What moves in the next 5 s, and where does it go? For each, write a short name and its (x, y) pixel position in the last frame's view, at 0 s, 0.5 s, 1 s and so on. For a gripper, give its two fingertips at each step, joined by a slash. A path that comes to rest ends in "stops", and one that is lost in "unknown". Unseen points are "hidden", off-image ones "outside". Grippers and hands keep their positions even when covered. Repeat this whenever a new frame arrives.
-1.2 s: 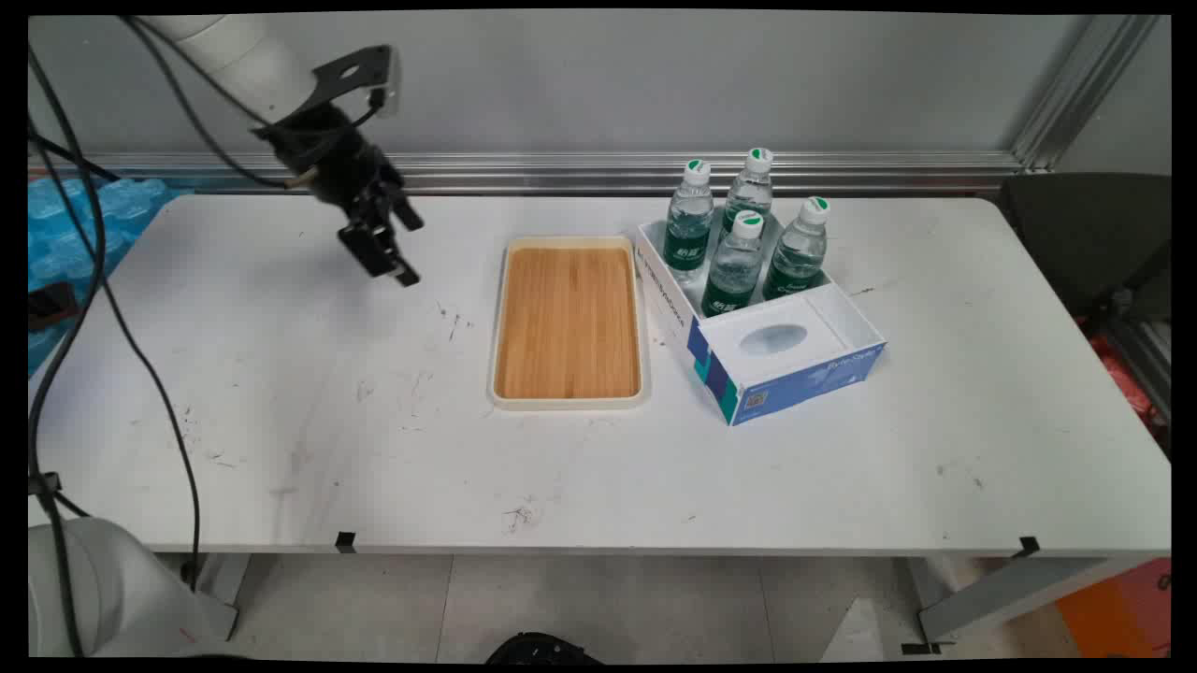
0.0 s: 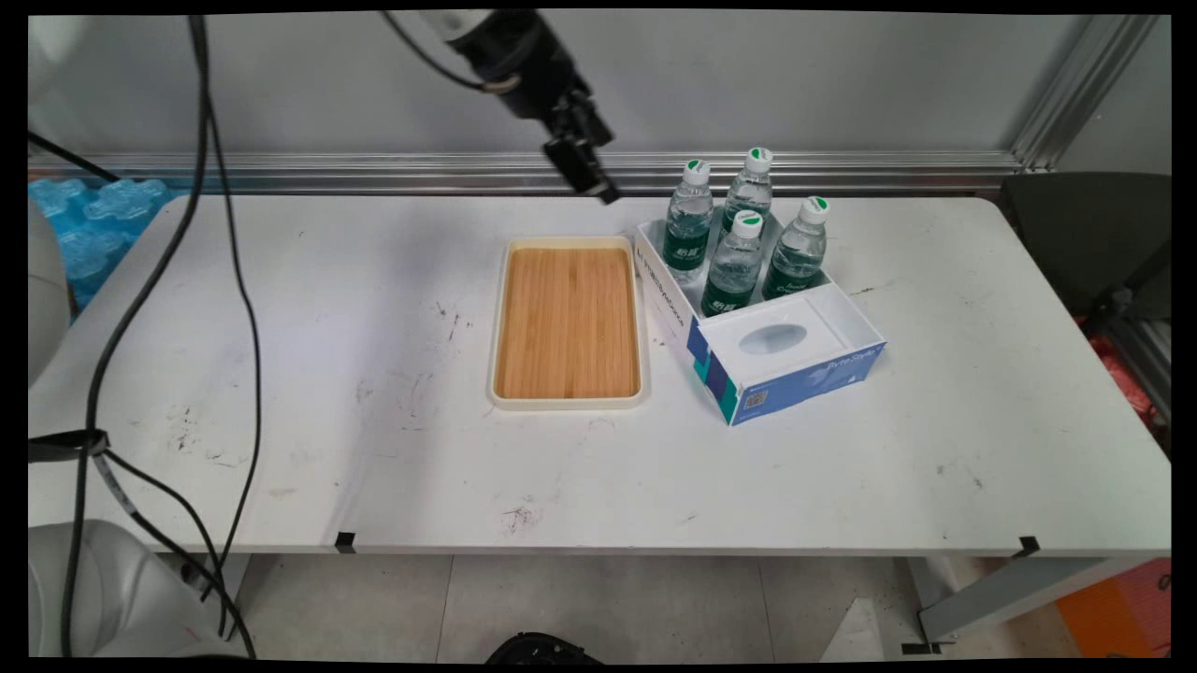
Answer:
water bottle with green label: (733, 269) (733, 269) (733, 269) (733, 269) (733, 269) (733, 266) (733, 264) (737, 242) (728, 201) (685, 203) (657, 223)
black robot gripper: (610, 196)/(604, 140) (683, 202)/(671, 146) (731, 226)/(714, 170) (747, 247)/(732, 191) (758, 262)/(743, 207) (759, 266)/(747, 227) (759, 266)/(748, 232) (765, 239)/(754, 205) (759, 194)/(748, 161) (713, 198)/(707, 164) (682, 220)/(679, 185)

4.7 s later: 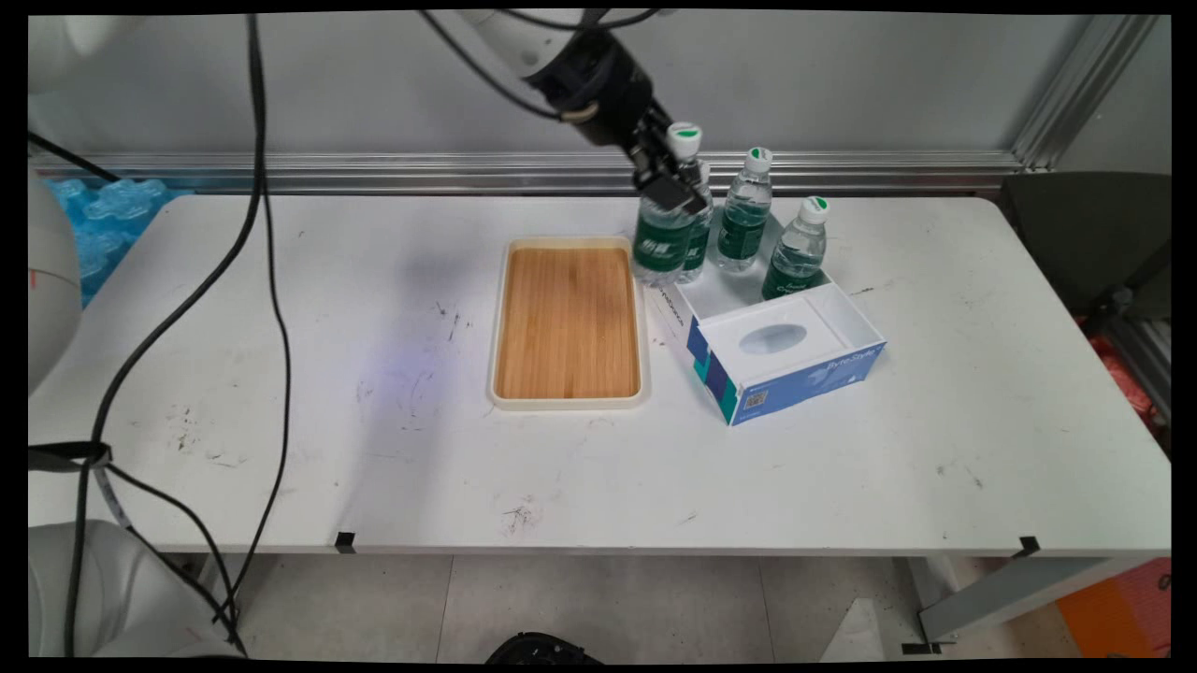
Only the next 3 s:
water bottle with green label: (668, 209) (652, 229) (636, 249) (623, 268) (625, 278) (627, 289) (628, 295)
black robot gripper: (694, 206)/(690, 170) (676, 228)/(673, 192) (658, 250)/(655, 214) (644, 270)/(642, 234) (645, 281)/(643, 245) (646, 292)/(644, 257) (647, 299)/(645, 264)

